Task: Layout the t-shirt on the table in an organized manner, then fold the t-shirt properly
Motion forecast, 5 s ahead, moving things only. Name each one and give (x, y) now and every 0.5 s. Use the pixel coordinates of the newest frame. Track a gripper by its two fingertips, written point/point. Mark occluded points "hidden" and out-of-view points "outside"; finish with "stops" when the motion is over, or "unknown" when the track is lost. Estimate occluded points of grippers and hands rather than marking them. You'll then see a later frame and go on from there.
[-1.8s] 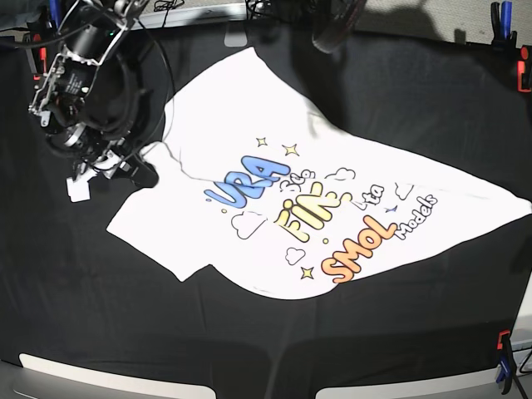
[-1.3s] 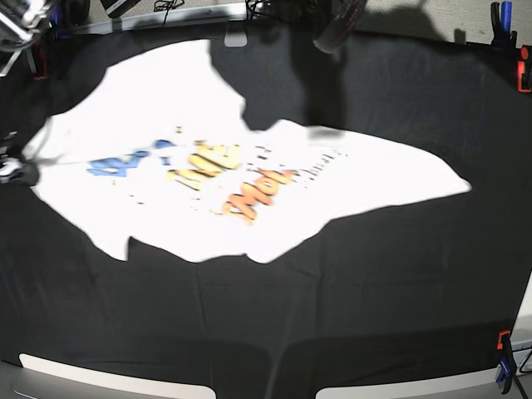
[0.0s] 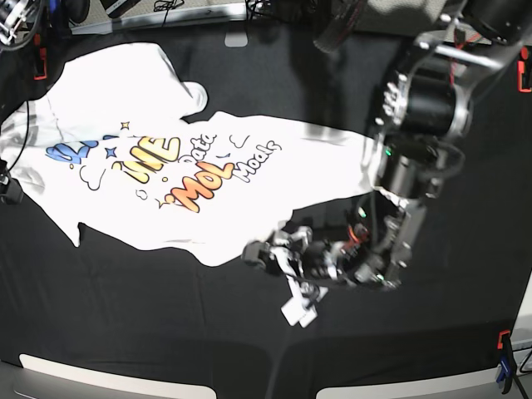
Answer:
white printed t-shirt: (183, 158) (183, 158) (184, 159) (208, 170) (223, 190) (212, 185) (212, 185) (212, 185) (212, 185) (214, 186) (217, 188)
robot's left gripper: (276, 262)/(257, 254) (278, 239)/(257, 234) (277, 226)/(273, 225) (350, 268)/(348, 267) (332, 229)/(330, 229) (260, 175)/(247, 171) (275, 247)/(265, 245) (301, 206)/(289, 204) (283, 200)/(270, 198) (278, 186)/(264, 181) (275, 192)/(272, 190)
robot's right gripper: (19, 201)/(4, 198) (20, 207)/(5, 204) (20, 208)/(5, 205) (20, 208)/(5, 206) (21, 213)/(7, 210) stops

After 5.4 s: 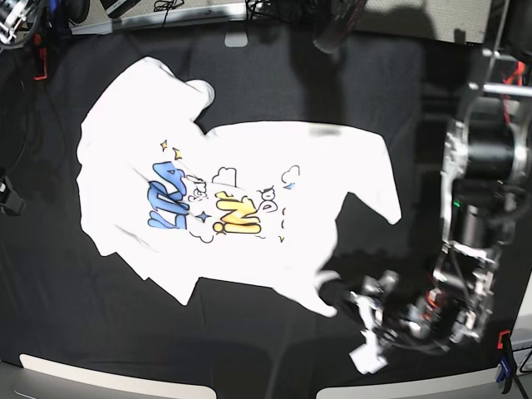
white printed t-shirt: (219, 189) (226, 192) (228, 193) (235, 188) (239, 182) (239, 181) (239, 181) (239, 181) (236, 184) (225, 197) (230, 224)
robot's left gripper: (326, 285)/(326, 285) (365, 301)/(364, 301) (327, 263)/(327, 263) (330, 262)/(329, 262) (329, 262)/(329, 262) (329, 262)/(329, 262) (329, 262)/(329, 262) (329, 262)/(329, 262) (332, 262)/(331, 262) (376, 278)/(376, 278) (425, 352)/(424, 351)
robot's right gripper: (21, 214)/(7, 211) (49, 234)/(35, 229) (114, 256)/(95, 257) (132, 215)/(130, 215) (146, 165)/(140, 169) (129, 217)/(107, 225) (114, 213)/(96, 211) (151, 219)/(136, 217) (137, 220)/(137, 220) (92, 276)/(92, 276) (91, 360)/(91, 360)

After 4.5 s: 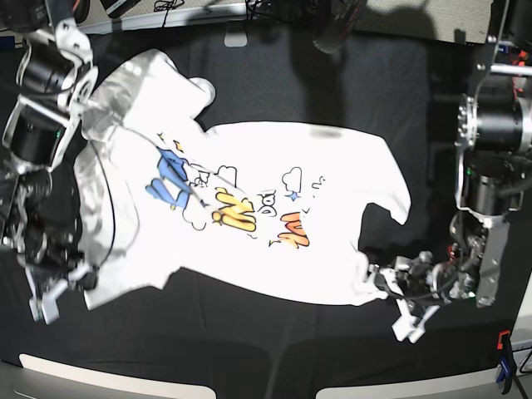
white printed t-shirt: (224, 198) (230, 226) (234, 247) (230, 248) (229, 246) (232, 235) stops
robot's left gripper: (381, 279)/(380, 279) (424, 354)/(423, 353) (412, 367)/(411, 366) (394, 349)/(393, 349) (394, 350)/(393, 350) (422, 358)/(404, 352) (390, 335)/(374, 328) (409, 320)/(392, 307) (412, 220)/(394, 202) (410, 156)/(391, 141) (410, 154)/(391, 138)
robot's right gripper: (92, 283)/(92, 283) (89, 364)/(89, 364) (83, 378)/(83, 378) (70, 391)/(69, 391) (68, 397)/(68, 397) outside (112, 388)/(91, 386) (132, 312)/(109, 322) (153, 189)/(126, 210) (158, 77)/(132, 102) (158, 69)/(136, 93)

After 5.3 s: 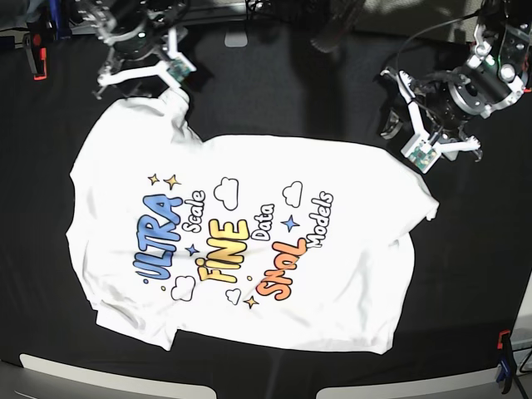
white printed t-shirt: (234, 231) (234, 231) (234, 231) (232, 223) (230, 214) stops
robot's left gripper: (410, 154)/(391, 139) (410, 154)/(391, 139) (407, 170)/(387, 154) (412, 175)/(393, 159) (433, 175)/(414, 160) (416, 169)/(403, 154) (412, 178)/(397, 165) (424, 144)/(407, 135) (435, 149)/(419, 141) (390, 197)/(373, 189) (412, 204)/(396, 192)
robot's right gripper: (171, 72)/(150, 95) (197, 81)/(178, 104) (177, 106)/(176, 106) (128, 60)/(128, 61) (90, 49)/(89, 49) (79, 56)/(78, 56) (75, 64)/(74, 65) (65, 80)/(53, 87) stops

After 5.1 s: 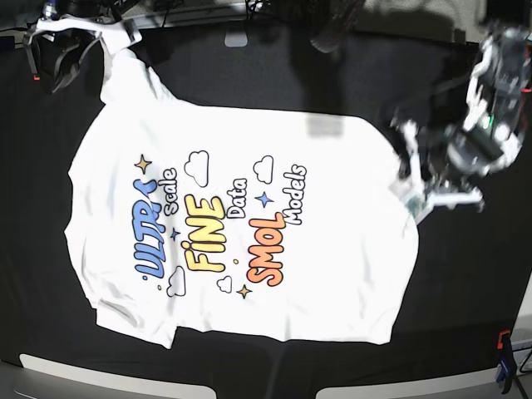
robot's left gripper: (419, 195)/(405, 181) (416, 165)/(405, 148) (419, 166)/(408, 151) (430, 181)/(418, 169) (421, 191)/(408, 179) (420, 227)/(407, 215) (475, 222)/(464, 210) (460, 189)/(448, 175) (428, 164)/(416, 149) (425, 162)/(411, 145) (422, 186)/(407, 169)
robot's right gripper: (63, 84)/(51, 90) (63, 84)/(51, 90) (63, 84)/(51, 90) (63, 82)/(51, 89) (97, 47)/(85, 56) (114, 38)/(101, 46) stops

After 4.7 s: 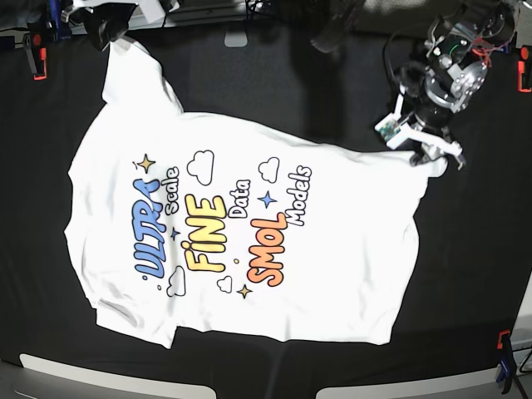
white printed t-shirt: (231, 218) (231, 218) (231, 218) (231, 218) (231, 218) (231, 218) (231, 218) (233, 214) (233, 202) (235, 175) (233, 174)
robot's left gripper: (422, 169)/(409, 152) (432, 182)/(418, 165) (455, 184)/(443, 167) (437, 175)/(437, 174) (438, 174)/(438, 173) (438, 173)/(438, 173) (438, 173)/(438, 173) (439, 173)/(438, 172) (455, 169)/(455, 169) (463, 130)/(462, 130) (468, 153)/(467, 153)
robot's right gripper: (115, 38)/(102, 47) (115, 38)/(102, 47) (115, 38)/(102, 47) (116, 38)/(103, 47) (147, 31)/(135, 42) (151, 31)/(133, 47) (138, 39)/(120, 53) (126, 59)/(125, 60) (136, 24)/(136, 24) outside (119, 23)/(118, 24)

